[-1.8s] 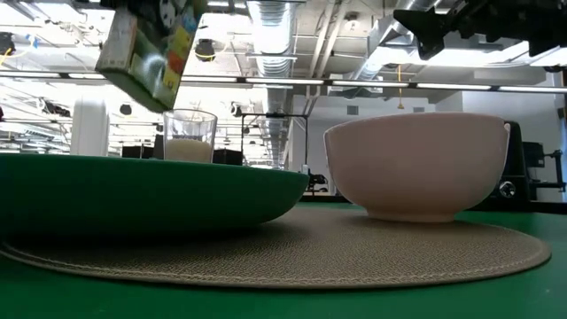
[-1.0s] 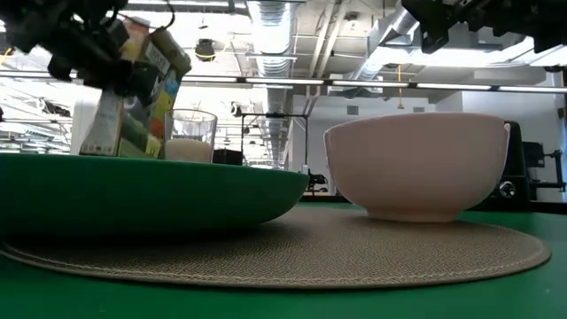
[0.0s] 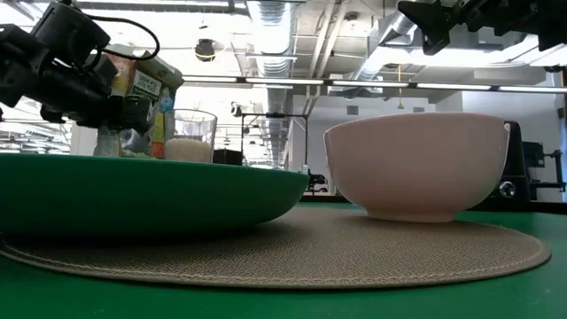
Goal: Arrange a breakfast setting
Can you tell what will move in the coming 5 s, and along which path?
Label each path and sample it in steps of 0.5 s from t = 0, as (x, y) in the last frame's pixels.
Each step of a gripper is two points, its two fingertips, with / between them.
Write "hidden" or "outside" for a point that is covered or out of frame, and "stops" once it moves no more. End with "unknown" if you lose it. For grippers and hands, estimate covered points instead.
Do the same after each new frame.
robot's left gripper: (126, 124)/(136, 125) (121, 120)/(140, 122) (132, 86)/(155, 89) (141, 79)/(162, 82) (133, 74)/(166, 77) (139, 40)/(171, 39) (174, 6)/outside outside outside outside outside
robot's right gripper: outside/(397, 7) outside/(397, 7) outside/(397, 11) outside/(397, 14) outside/(397, 14) outside/(397, 14) outside/(391, 17) (399, 30)/(405, 50) (416, 53)/(432, 65) (441, 98)/(462, 98) (448, 121)/(469, 116)

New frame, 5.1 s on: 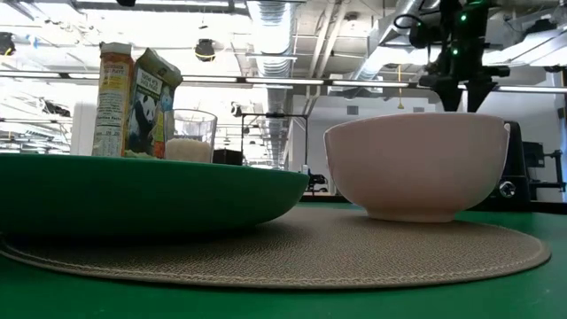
bagel half: hidden hidden hidden hidden hidden hidden hidden hidden hidden (449, 113) (433, 98)
robot's right gripper: (450, 122)/(470, 117) (455, 123)/(467, 121) (461, 132)/(473, 127) (463, 136)/(470, 133) (460, 128)/(466, 125) (450, 130)/(464, 124) (458, 137)/(467, 132) (462, 141)/(467, 137) (461, 133)/(463, 131) (454, 111)/(456, 109) (433, 86)/(436, 85)

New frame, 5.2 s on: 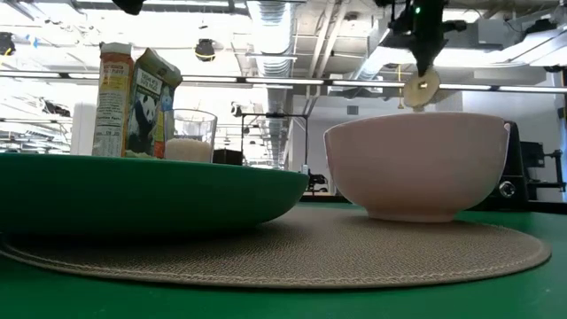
bagel half: (422, 88) (374, 60) (327, 32) (217, 66) (142, 128) (145, 157) hidden hidden hidden hidden hidden
robot's left gripper: outside outside (171, 5)/outside outside outside outside outside outside outside outside outside
robot's right gripper: (425, 75)/(428, 74) (393, 41)/(396, 42) (332, 22)/(334, 25) (237, 45)/(240, 50) (162, 110)/(167, 116) (167, 142)/(172, 148) (163, 169)/(170, 175) (155, 164)/(170, 177) (151, 130)/(171, 151) (202, 6)/(215, 40) outside

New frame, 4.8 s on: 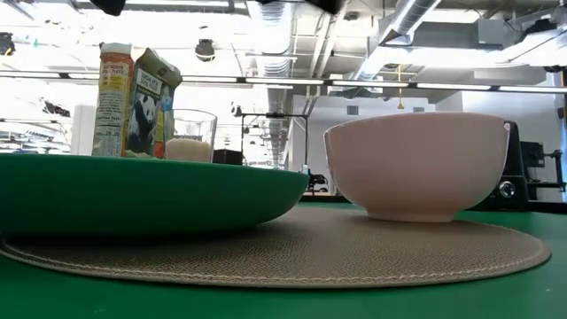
robot's right gripper: outside/(266, 1) outside outside outside outside outside outside outside outside outside outside

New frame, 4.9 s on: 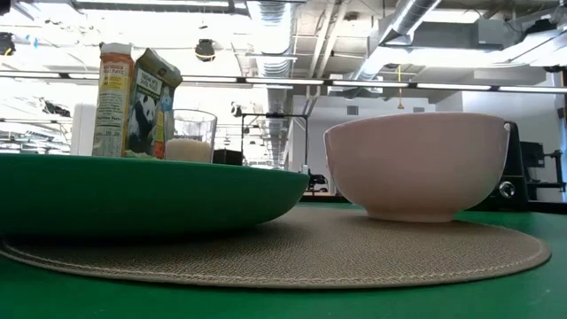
red apple: hidden hidden hidden hidden hidden hidden (403, 11) (368, 59) (332, 108) (297, 157) (293, 179)
robot's right gripper: outside outside outside outside outside outside outside/(402, 31) (313, 20)/(323, 52) (295, 90)/(308, 105) (295, 153)/(307, 158) (285, 180)/(297, 182)

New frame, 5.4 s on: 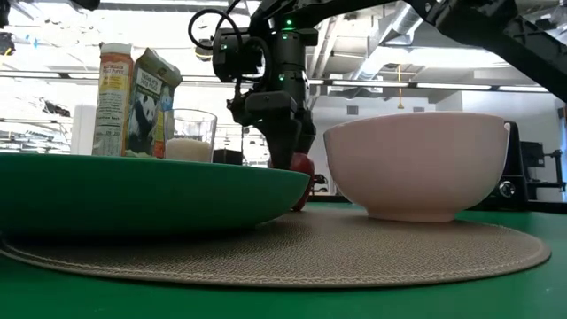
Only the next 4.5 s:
robot's right gripper: (283, 178)/(296, 180) (283, 177)/(297, 179) (295, 177)/(309, 179) (284, 146)/(298, 153) (289, 91)/(302, 103) (322, 67)/(336, 75) (359, 79)/(379, 86) (356, 103)/(381, 109) (365, 112)/(389, 115) (373, 104)/(398, 114)

